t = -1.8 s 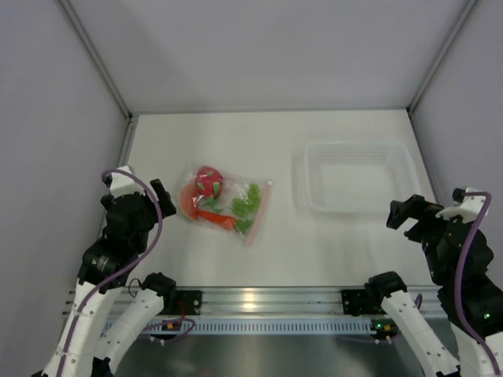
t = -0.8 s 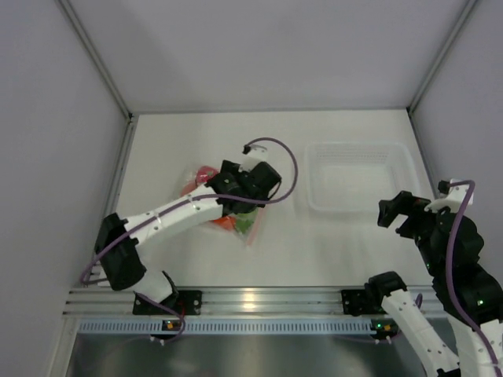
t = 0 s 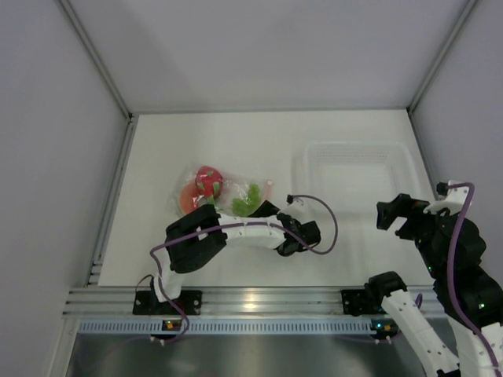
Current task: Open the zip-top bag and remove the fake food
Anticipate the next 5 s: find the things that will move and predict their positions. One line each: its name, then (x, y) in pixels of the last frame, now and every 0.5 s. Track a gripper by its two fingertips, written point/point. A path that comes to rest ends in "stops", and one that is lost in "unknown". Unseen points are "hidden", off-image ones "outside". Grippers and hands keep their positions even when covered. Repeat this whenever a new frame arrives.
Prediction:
clear zip-top bag: (223, 203) (223, 202) (227, 201) (243, 203) (267, 211) (278, 231) (280, 239) (280, 240) (280, 238) (288, 236) (292, 239)
green toy grapes: (246, 201) (246, 201) (248, 198) (258, 198) (277, 212) (285, 235) (286, 243) (289, 246) (288, 243) (297, 239) (306, 239)
orange toy carrot: hidden hidden hidden hidden (253, 230) (254, 239) (253, 241) (255, 242) (255, 241) (264, 244) (272, 248)
red toy dragon fruit: (209, 183) (209, 183) (214, 185) (236, 198) (273, 221) (282, 246) (280, 254) (283, 256) (285, 254) (301, 252) (314, 253)
toy watermelon slice: (189, 201) (189, 201) (195, 201) (215, 212) (244, 237) (247, 251) (245, 252) (247, 252) (248, 254) (266, 259) (283, 264)
robot's left gripper: (248, 217)/(266, 229) (239, 217)/(248, 222) (246, 215)/(246, 215) (257, 205)/(257, 205) (256, 196)/(256, 196) (269, 213)/(269, 213) (269, 220)/(269, 220) (270, 222)/(270, 222) (269, 218)/(269, 218) (261, 217)/(266, 225) (275, 203)/(286, 225)
robot's right gripper: (380, 201)/(414, 207) (376, 202)/(410, 206) (374, 202)/(407, 206) (368, 201)/(400, 203) (341, 209)/(365, 197) (329, 237)/(340, 207) (332, 240)/(336, 224) (335, 238)/(335, 236) (335, 230)/(335, 229) (324, 209)/(324, 209) (315, 209)/(315, 209)

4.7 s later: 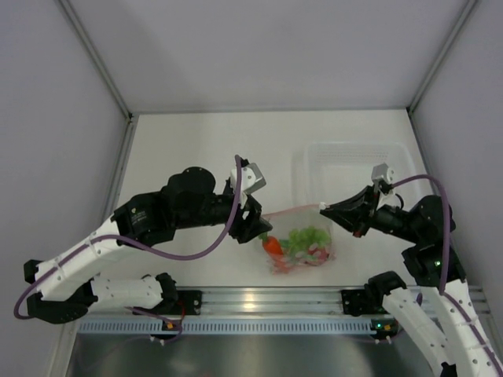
clear zip-top bag: (296, 237) (288, 240) (288, 247) (285, 246) (285, 246) (285, 246) (286, 245) (288, 247) (292, 250) (296, 252) (301, 253)
green toy grapes: (307, 239) (304, 240) (304, 243) (304, 245) (303, 245) (303, 246) (304, 247) (305, 247) (306, 247) (311, 248) (317, 250)
orange toy carrot: (273, 247) (271, 249) (269, 251) (265, 252) (264, 253) (264, 253) (264, 252) (266, 254) (268, 260) (274, 263) (279, 266)
red toy dragon fruit: (314, 252) (314, 253) (316, 256) (316, 259) (316, 260) (316, 260) (316, 261) (318, 261) (320, 260) (323, 261) (327, 263)
robot's left gripper: (261, 208)/(271, 227) (294, 203)/(301, 228) (306, 194)/(305, 223) (316, 206)/(312, 228) (320, 214)/(317, 228) (318, 221)/(318, 223) (317, 221)/(317, 224) (295, 222)/(295, 225) (278, 228)/(278, 231) (264, 229)/(264, 232) (253, 236)/(254, 238)
robot's right gripper: (320, 209)/(321, 208) (313, 212)/(313, 211) (314, 220)/(314, 219) (314, 222)/(314, 221) (313, 223)/(314, 222) (313, 223)/(313, 222) (314, 224)/(314, 224) (317, 227)/(317, 226) (327, 233)/(327, 232) (335, 234)/(335, 233) (342, 229)/(342, 228)

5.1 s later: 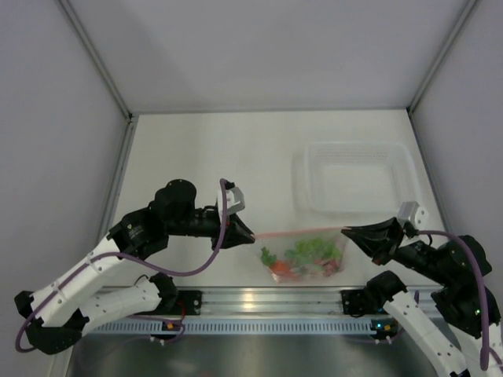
clear zip-top bag: (302, 253) (305, 251) (304, 251) (305, 252) (302, 254) (301, 253) (300, 251) (295, 246) (271, 228) (245, 203) (242, 188)
green toy grapes: (317, 250) (321, 251) (321, 251) (320, 253) (319, 254) (318, 254) (316, 255) (310, 255) (284, 238) (254, 212) (251, 193)
orange toy carrot: (280, 266) (284, 267) (283, 267) (281, 268) (279, 269) (278, 268) (277, 265) (272, 262) (250, 245) (223, 219) (225, 215)
red toy dragon fruit: (327, 263) (331, 265) (330, 265) (332, 267) (331, 268) (330, 268) (328, 269) (322, 268) (297, 249) (268, 224) (259, 204)
toy watermelon slice: (288, 272) (293, 274) (292, 273) (293, 274) (293, 275) (292, 274) (290, 273) (285, 270) (261, 252) (232, 226) (231, 219)
robot's left gripper: (253, 236)/(253, 239) (248, 232)/(249, 235) (247, 232)/(248, 235) (255, 215)/(262, 242) (276, 207)/(281, 228) (282, 214)/(284, 232) (289, 225)/(290, 231) (288, 220)/(288, 220) (256, 197)/(256, 197) (233, 166)/(233, 166) (232, 157)/(232, 157)
robot's right gripper: (343, 227)/(343, 226) (349, 221)/(349, 221) (348, 223)/(349, 223) (338, 226)/(338, 226) (334, 231)/(334, 230) (334, 231)/(334, 230) (333, 233)/(334, 232) (331, 234)/(336, 219) (326, 225)/(333, 209) (315, 201)/(321, 194) (296, 196)/(304, 197)

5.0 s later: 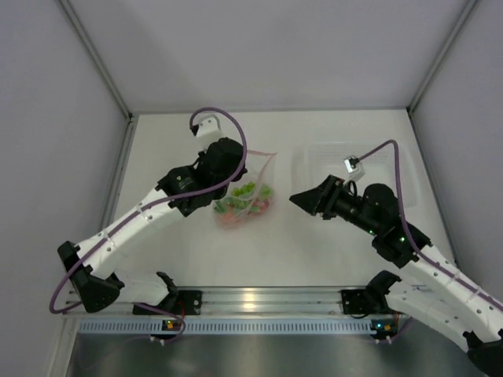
clear zip-top bag: (242, 187) (252, 198) (255, 204) (258, 209) (257, 211) (257, 214) (258, 215) (261, 217) (263, 218) (264, 220) (263, 222)
green toy grapes: (251, 192) (255, 206) (259, 209) (262, 212) (257, 218) (252, 224) (251, 227) (258, 224) (262, 224) (263, 226) (261, 229)
orange toy carrot: (226, 214) (233, 225) (235, 229) (238, 233) (247, 233) (256, 234) (263, 235) (265, 239) (266, 242) (266, 244) (263, 247)
red toy dragon fruit: (259, 203) (255, 207) (253, 207) (251, 207) hidden hidden hidden (248, 222) (249, 223) stops
toy watermelon slice: (231, 218) (234, 225) (238, 229) (240, 233) (233, 237) (226, 241) (223, 243) (226, 241) (228, 240) stops
robot's left gripper: (236, 160)/(236, 160) (258, 174)/(258, 174) (264, 179)/(264, 179) (233, 180)/(233, 180) (204, 149)/(204, 149) (232, 179)/(232, 179) (255, 185)/(255, 185) (275, 189)/(275, 189) (282, 194)/(282, 194) (285, 197)/(285, 197) (287, 203)/(287, 203)
robot's right gripper: (291, 196)/(300, 197) (277, 196)/(289, 199) (280, 206)/(281, 206) (286, 206)/(287, 206) (251, 176)/(252, 176) (282, 203)/(283, 203) (303, 205)/(303, 205) (304, 213)/(307, 211) (299, 203)/(304, 200) (291, 213)/(296, 212) (276, 219)/(282, 220)

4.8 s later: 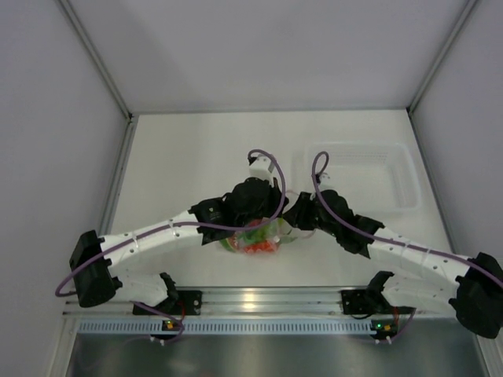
clear zip-top bag: (264, 221) (262, 224) (260, 226) (256, 225) (253, 224) (252, 224) (253, 224) (255, 224) (255, 223) stops
green toy grapes: (263, 229) (258, 230) (255, 232) (253, 232) (252, 231) (251, 230) (255, 229) (258, 229) (262, 226) (266, 223) (277, 216)
orange toy carrot: (264, 246) (261, 248) (258, 251) (254, 247) (252, 245) (251, 244) (258, 245) (259, 248) (260, 248) stops
red toy dragon fruit: (250, 226) hidden hidden hidden hidden hidden hidden hidden hidden hidden (254, 214)
robot's left gripper: (287, 200)/(287, 200) (284, 204)/(284, 204) (279, 208)/(279, 208) (273, 209)/(273, 209) (260, 209)/(260, 209) (258, 212)/(258, 212) (264, 211)/(264, 211) (264, 210)/(264, 210) (256, 208)/(256, 208) (254, 206)/(254, 206) (248, 206)/(248, 206)
robot's right gripper: (283, 215)/(289, 215) (271, 218)/(277, 219) (266, 226)/(273, 228) (259, 222)/(271, 225) (257, 221)/(272, 224) (261, 219)/(267, 221) (269, 216)/(276, 217) (268, 217)/(274, 216) (267, 213)/(274, 212) (264, 207)/(270, 204) (267, 206)/(274, 203)

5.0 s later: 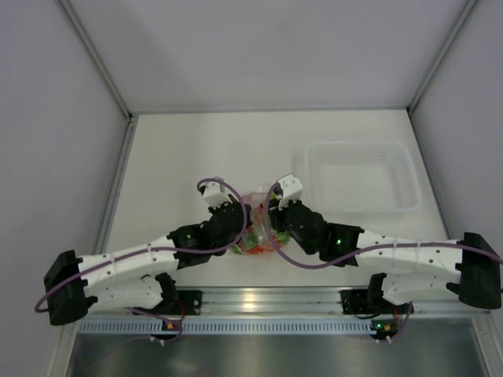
green toy grapes: (277, 216) (272, 210) (268, 198) (279, 176) (332, 158) (339, 173) (341, 189) (345, 189) (351, 194) stops
robot's left gripper: (248, 206)/(248, 206) (250, 207)/(250, 207) (250, 207)/(250, 207) (250, 207)/(250, 207) (249, 205)/(249, 205) (249, 205)/(249, 205) (248, 204)/(248, 204) (249, 204)/(249, 204) (255, 199)/(255, 199) (263, 200)/(263, 200) (263, 197)/(263, 197)
robot's right gripper: (267, 206)/(274, 203) (266, 212)/(272, 207) (262, 193)/(269, 189) (271, 174)/(278, 170) (335, 144)/(343, 144) (346, 162)/(352, 163) (338, 179)/(349, 181) (337, 165)/(354, 168) (310, 168)/(317, 168) (283, 194)/(287, 193) (275, 211)/(278, 210)

